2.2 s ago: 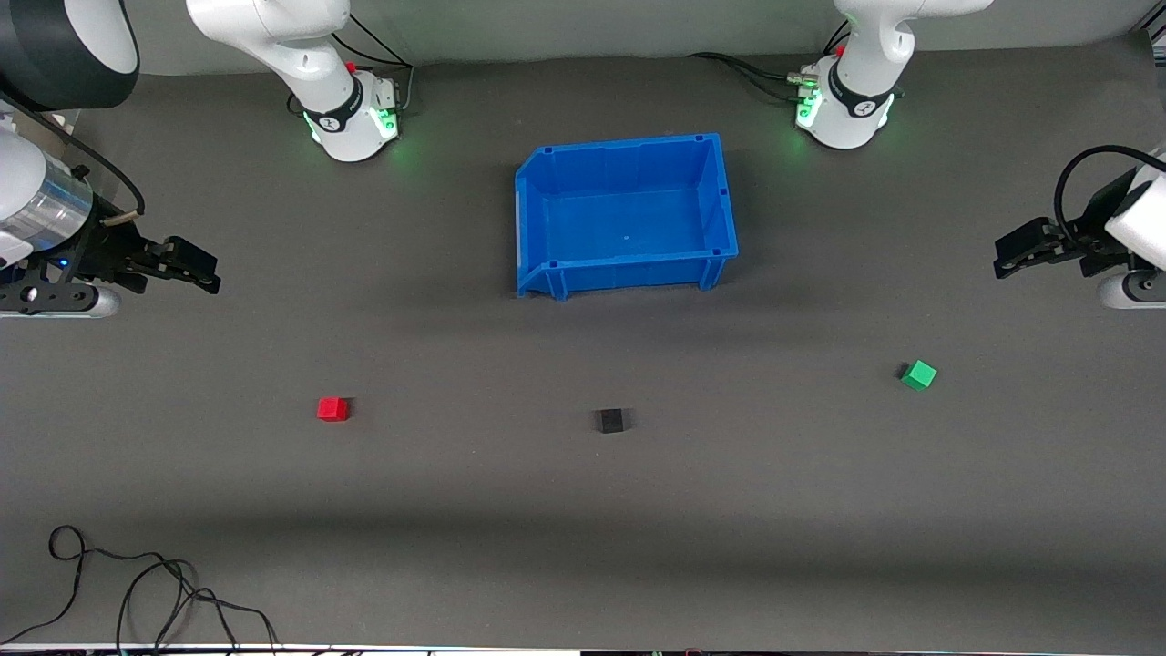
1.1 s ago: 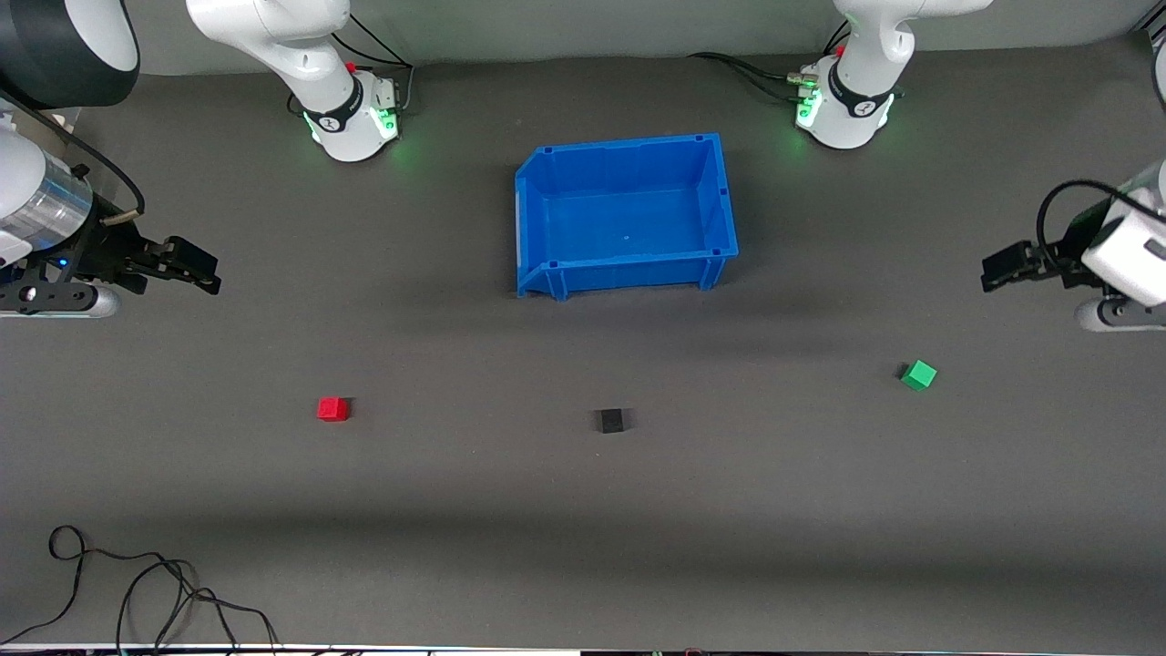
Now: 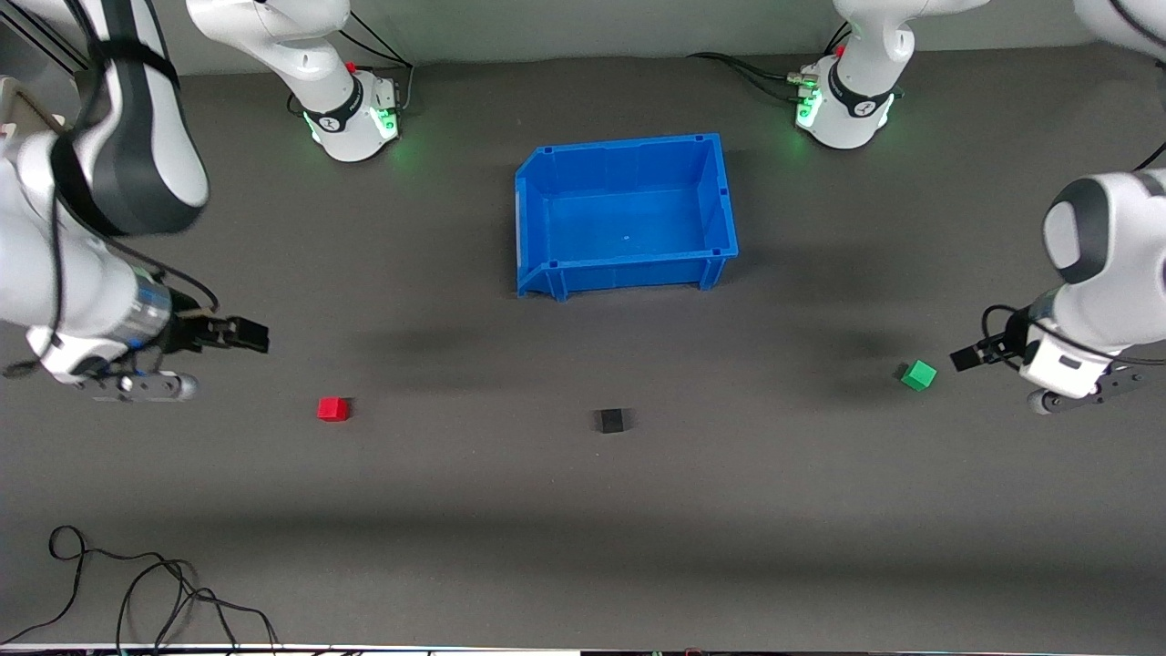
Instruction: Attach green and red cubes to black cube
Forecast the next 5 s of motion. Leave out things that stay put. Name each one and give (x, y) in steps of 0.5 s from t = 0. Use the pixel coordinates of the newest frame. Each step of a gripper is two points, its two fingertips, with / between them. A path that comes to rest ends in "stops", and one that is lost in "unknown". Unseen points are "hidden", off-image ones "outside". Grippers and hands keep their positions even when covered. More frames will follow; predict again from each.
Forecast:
red cube: (333, 408) (333, 408) (333, 408) (333, 408) (333, 408) (333, 408) (333, 408) (338, 410) (391, 414) (471, 411) (521, 414)
green cube: (918, 375) (918, 375) (918, 375) (918, 375) (918, 375) (917, 377) (904, 393) (838, 416) (830, 421) (817, 421) (764, 419)
robot's left gripper: (960, 361)/(1013, 343) (946, 391)/(984, 360) (926, 388)/(957, 358) (915, 390)/(939, 363) (916, 390)/(936, 366) (920, 389)/(932, 374) (908, 409)/(918, 391) (842, 432)/(847, 411) (837, 435)/(840, 414) (831, 437)/(835, 415) (762, 426)/(764, 405)
robot's right gripper: (203, 346)/(263, 347) (252, 387)/(306, 388) (282, 412)/(331, 413) (304, 422)/(350, 423) (311, 420)/(357, 421) (313, 419)/(358, 419) (329, 420)/(350, 421) (331, 421)/(349, 424) (379, 416)/(388, 432) (471, 407)/(473, 428) (523, 406)/(522, 428)

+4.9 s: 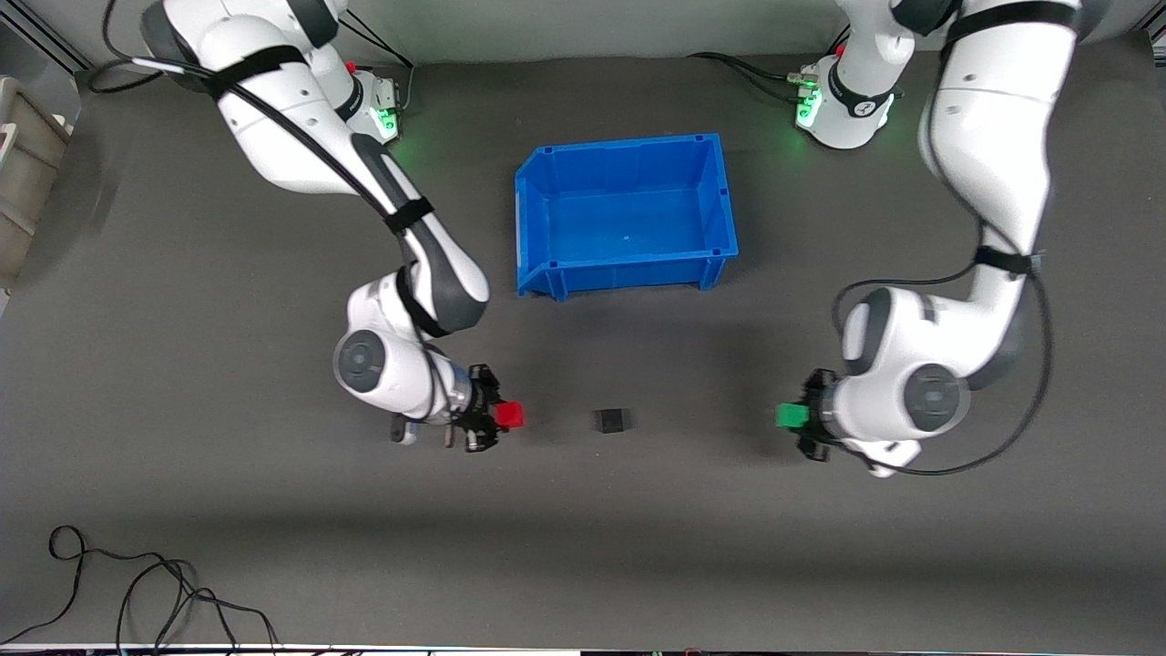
red cube: (508, 415) (554, 411) (574, 409) (585, 404) stops
green cube: (791, 415) (696, 429) (653, 431) (636, 427) (632, 423) stops
robot's left gripper: (793, 429)/(795, 407) (698, 447)/(696, 426) (670, 448)/(666, 428) (645, 438)/(642, 418) (643, 436)/(640, 416) (640, 431)/(638, 411) (639, 438)/(636, 406) (671, 460)/(670, 410) (780, 462)/(801, 413) (848, 405)/(893, 372) (939, 327)/(999, 306)
robot's right gripper: (506, 408)/(505, 430) (552, 404)/(550, 425) (561, 408)/(558, 428) (581, 395)/(577, 415) (586, 394)/(583, 413) (584, 400)/(580, 419) (590, 400)/(583, 432) (593, 396)/(585, 439) (567, 396)/(565, 445) (419, 326)/(453, 379) (223, 275)/(286, 303)

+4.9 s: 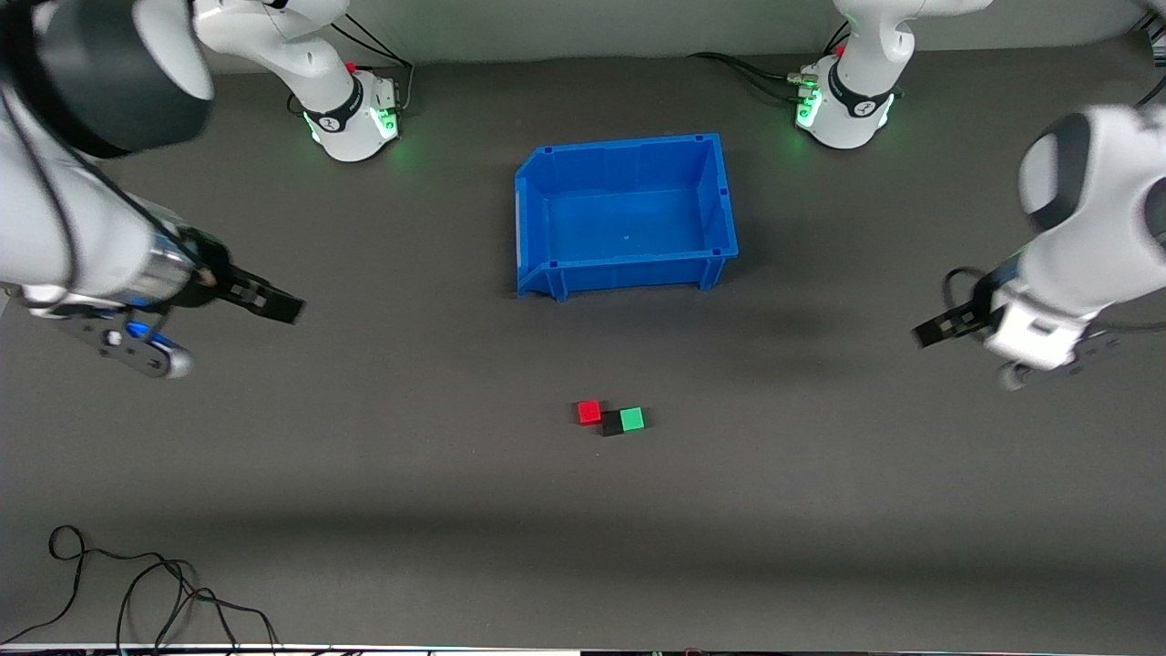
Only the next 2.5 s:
robot's left gripper: (922, 339)/(980, 317) (972, 274)/(1038, 253) (1006, 282)/(1081, 278) (1021, 288)/(1098, 288) (1009, 285)/(1087, 282) (1019, 269)/(1100, 266)
robot's right gripper: (241, 277)/(301, 309) (191, 287)/(258, 301) (180, 297)/(247, 307) (158, 291)/(223, 300) (139, 275)/(199, 284) (116, 269)/(176, 276)

